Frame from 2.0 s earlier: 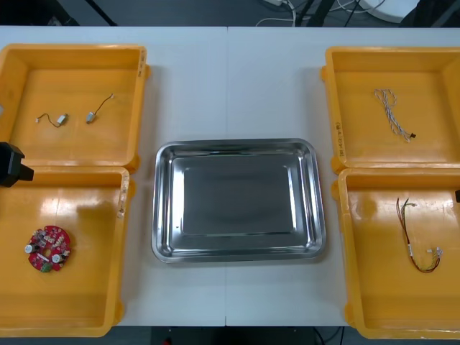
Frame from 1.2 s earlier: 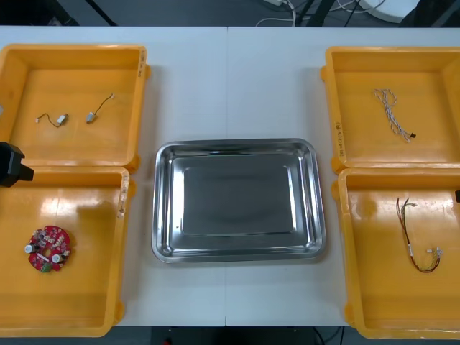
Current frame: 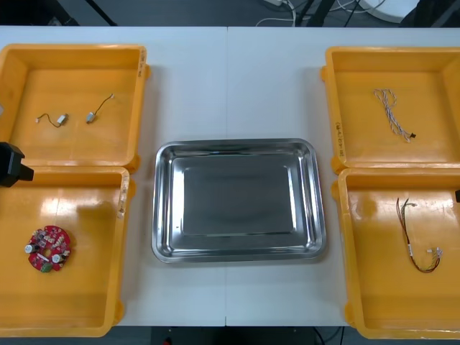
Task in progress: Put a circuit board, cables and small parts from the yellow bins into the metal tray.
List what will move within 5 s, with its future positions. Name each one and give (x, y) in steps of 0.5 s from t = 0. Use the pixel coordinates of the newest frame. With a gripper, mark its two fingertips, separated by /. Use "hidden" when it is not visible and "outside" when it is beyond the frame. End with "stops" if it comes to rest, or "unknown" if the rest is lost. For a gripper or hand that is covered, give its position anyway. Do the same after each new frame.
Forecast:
robot's left gripper: (32, 177)/(5, 177) (32, 177)/(5, 177) (32, 177)/(5, 177) (32, 177)/(5, 177) (33, 178)/(6, 179) (37, 187)/(11, 188) (42, 191)/(16, 189) (37, 210)/(11, 205) (31, 232)/(6, 223) (34, 246)/(11, 234) (44, 258)/(23, 246)
robot's right gripper: (456, 198)/outside (456, 198)/outside (456, 198)/outside (456, 198)/outside (456, 198)/outside (455, 198)/outside (437, 210)/outside (410, 225)/(434, 228) (403, 236)/(427, 238) (397, 237)/(420, 239) (396, 244)/(419, 245)

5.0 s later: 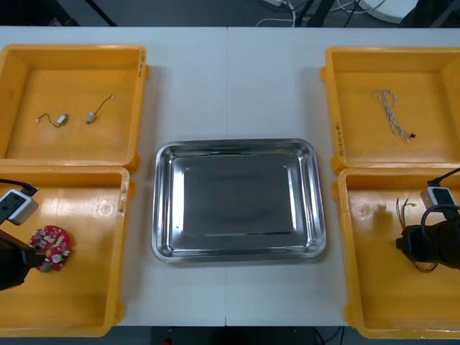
red round circuit board: (49, 249) (49, 249) (49, 249) (49, 249) (49, 249) (50, 248) (51, 247) (51, 244) (41, 235) (26, 208) (45, 190)
multicolored wire harness: (416, 240) (416, 240) (418, 240) (428, 237) (444, 222) (454, 200) (457, 180) (455, 160) (444, 148) (408, 157) (381, 160)
robot's left gripper: (44, 258)/(23, 246) (51, 268)/(30, 257) (58, 274)/(38, 263) (60, 275)/(40, 265) (62, 279)/(42, 269) (62, 279)/(42, 269) (62, 270)/(51, 264) (57, 267)/(54, 265) (42, 258)/(39, 256) (25, 234)/(21, 231) (44, 215)/(40, 213)
robot's right gripper: (396, 244)/(419, 245) (396, 244)/(417, 246) (407, 245)/(408, 245) (419, 248)/(420, 248) (446, 233)/(446, 234) (447, 205)/(447, 205) (456, 189)/(457, 189) (456, 172)/(456, 172) (445, 155)/(445, 155) (409, 165)/(409, 165) (383, 168)/(383, 167)

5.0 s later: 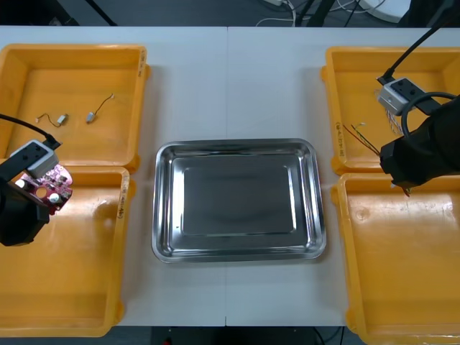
red round circuit board: (45, 190) (83, 178) (115, 190) (147, 201) (171, 210) (183, 216) (194, 221) stops
multicolored wire harness: (381, 160) (369, 164) (367, 164) (366, 165) (365, 165) (364, 166) (364, 166) (363, 166) (363, 166) (353, 170) (327, 179)
robot's left gripper: (44, 215)/(40, 213) (87, 204)/(83, 202) (132, 212)/(127, 210) (158, 221)/(153, 219) (177, 228)/(172, 227) (196, 236)/(192, 235) (202, 240)/(198, 239) (203, 239)/(199, 239) (209, 242)/(195, 240) (217, 241)/(194, 238) (207, 222)/(183, 221)
robot's right gripper: (383, 168)/(383, 167) (371, 172)/(371, 171) (367, 174)/(368, 174) (367, 174)/(368, 173) (367, 174)/(367, 173) (366, 174)/(367, 174) (366, 174)/(366, 174) (365, 175)/(366, 174) (364, 175)/(365, 174) (363, 175)/(364, 175) (333, 185)/(333, 185)

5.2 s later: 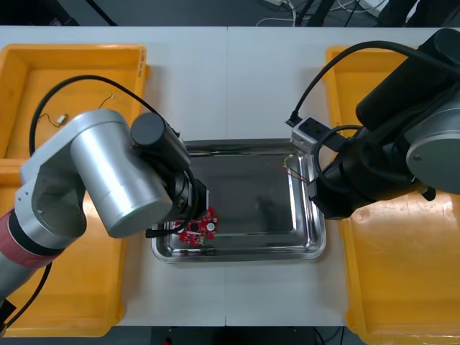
multicolored wire harness: (316, 183) (281, 203) (271, 217) (266, 222) stops
robot's left gripper: (197, 205)/(173, 206) (169, 183)/(144, 179) (132, 162)/(107, 158) (106, 142)/(83, 139) (90, 133)/(70, 124) (83, 129)/(63, 122) (79, 126)/(61, 118) (77, 116)/(58, 108) (73, 118)/(54, 110) (72, 122)/(53, 114) (68, 118)/(64, 116)
robot's right gripper: (318, 195)/(319, 194) (290, 212)/(291, 211) (285, 221)/(285, 220) (271, 223)/(271, 223) (268, 227)/(269, 226) (269, 228)/(269, 227) (274, 236)/(275, 220) (275, 237)/(277, 213) (300, 221)/(306, 197) (314, 163)/(326, 141) (358, 115)/(375, 101)

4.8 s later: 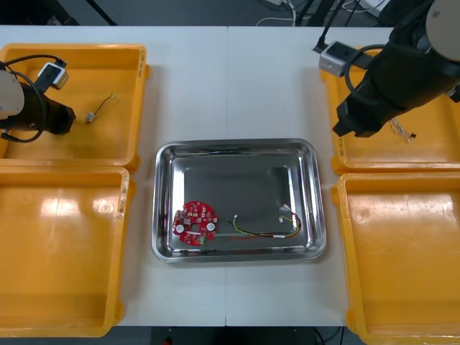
small gray part with wire lead: hidden hidden hidden hidden hidden (67, 112) (96, 117) hidden hidden hidden hidden
robot's left gripper: (71, 121)/(57, 115) (70, 117)/(66, 115) (70, 124)/(66, 122) (66, 118)/(62, 116) (67, 111)/(63, 108) (81, 108)/(76, 107) (129, 122)/(124, 121) (172, 147)/(167, 146) (190, 151)/(185, 151) (190, 163)/(185, 163) (193, 174)/(189, 173)
robot's right gripper: (335, 133)/(350, 116) (391, 104)/(412, 93) (415, 107)/(438, 98) (409, 96)/(431, 90) (402, 104)/(422, 98) (393, 114)/(412, 108) (389, 112)/(408, 107) (383, 123)/(402, 118) (382, 122)/(401, 118) (386, 121)/(395, 119) (390, 119)/(391, 119)

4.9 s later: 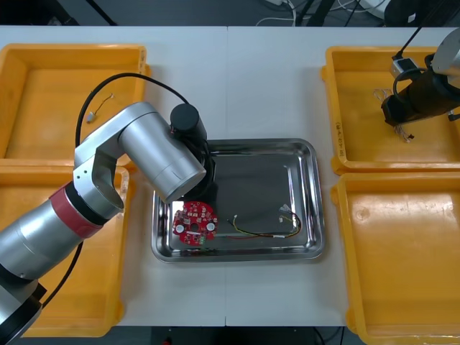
white twisted cable: (392, 114) (392, 106) (402, 94) (391, 90) (356, 111) (318, 134) (286, 150) (276, 160) (267, 169) (263, 174) (262, 176)
robot's left gripper: (193, 172)/(188, 172) (193, 176)/(189, 175) (200, 175)/(185, 173) (201, 175)/(180, 173) (199, 173)/(177, 172) (184, 151)/(160, 152) (131, 128)/(105, 125) (99, 121)/(76, 116) (99, 115)/(79, 108) (93, 116)/(77, 104) (93, 113)/(76, 102)
robot's right gripper: (390, 119)/(391, 119) (390, 106)/(390, 106) (401, 93)/(401, 93) (396, 89)/(396, 89) (354, 112)/(355, 112) (321, 141)/(321, 141) (289, 148)/(289, 148) (276, 158)/(276, 158) (272, 162)/(272, 162) (268, 172)/(268, 171) (269, 181)/(271, 159)

